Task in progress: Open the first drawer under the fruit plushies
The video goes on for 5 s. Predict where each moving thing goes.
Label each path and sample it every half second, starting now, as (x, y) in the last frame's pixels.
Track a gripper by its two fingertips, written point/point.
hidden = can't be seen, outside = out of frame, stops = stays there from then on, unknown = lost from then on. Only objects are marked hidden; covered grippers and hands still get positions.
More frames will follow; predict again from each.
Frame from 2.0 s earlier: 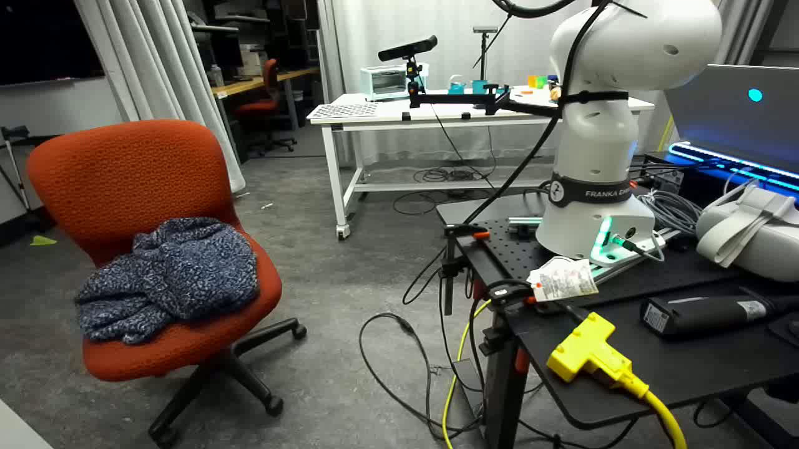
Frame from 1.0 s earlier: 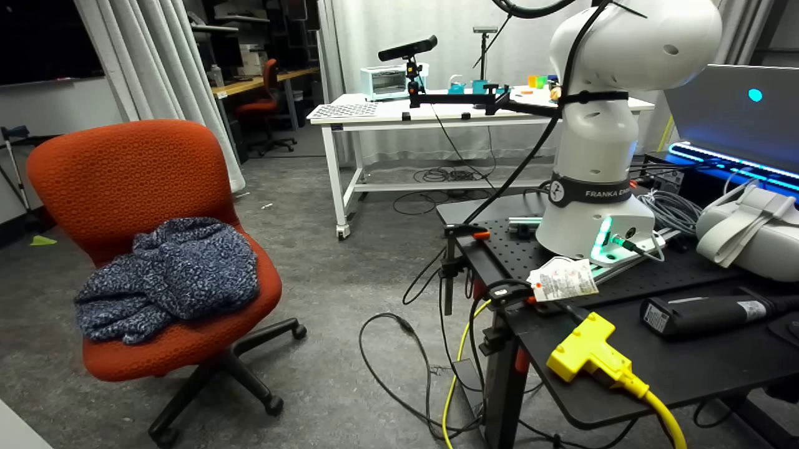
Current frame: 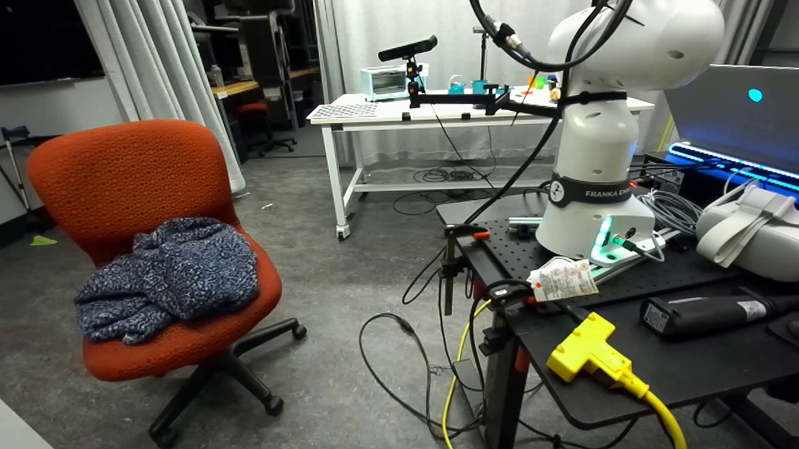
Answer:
gripper: (285, 109)/(280, 120) (258, 165)/(257, 187) (256, 165)/(253, 187) (235, 232)/(232, 261) (209, 335)/(206, 381) (215, 333)/(213, 378) (216, 341)/(211, 383) (196, 390)/(187, 443) (155, 437)/outside outside outside

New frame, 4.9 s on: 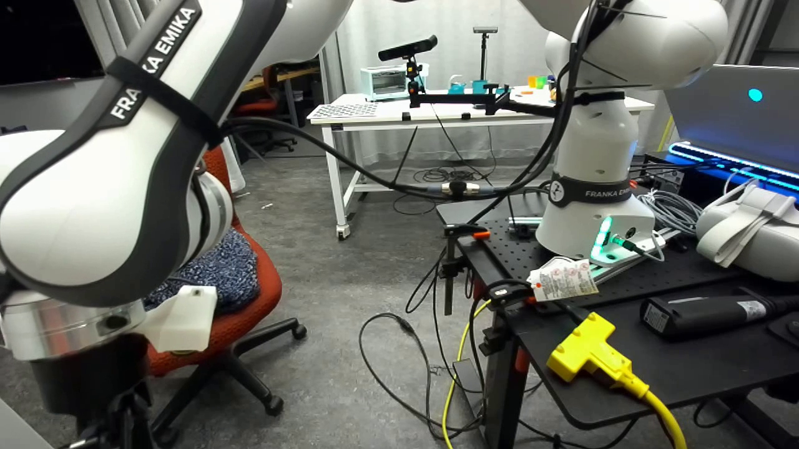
white drawer with wooden front: hidden hidden hidden hidden hidden hidden (203, 424) (210, 406) (220, 392) (225, 384) (225, 384)
gripper: outside (138, 439)/outside outside outside outside (175, 407)/outside (206, 362)/(195, 405) (230, 329)/(218, 367) (250, 304)/(235, 338) (197, 218)/(176, 242) (145, 190)/(118, 203)

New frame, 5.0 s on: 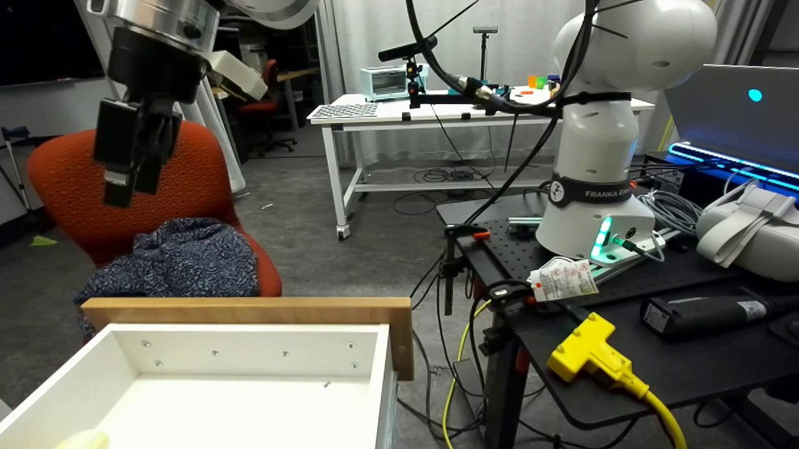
white drawer with wooden front: (225, 384) (225, 384) (225, 384) (228, 379) (233, 370) (238, 359) stops
yellow banana plushie: (79, 444) (79, 444) (79, 444) (90, 434) (110, 418) (144, 378) (154, 366) stops
red fruit plushie: hidden hidden hidden hidden (233, 446) (251, 414) (259, 400) stops
white printed booklet: hidden hidden hidden hidden (247, 434) (264, 414) (271, 404) stops
gripper: (145, 190)/(118, 203) (178, 264)/(172, 270) (229, 317)/(229, 318) (248, 325)/(248, 325) (261, 297)/(261, 297) (280, 257)/(280, 258) (276, 238)/(276, 238) (259, 242)/(259, 242) (246, 261)/(246, 261) (234, 268)/(238, 272) (148, 285)/(164, 309)

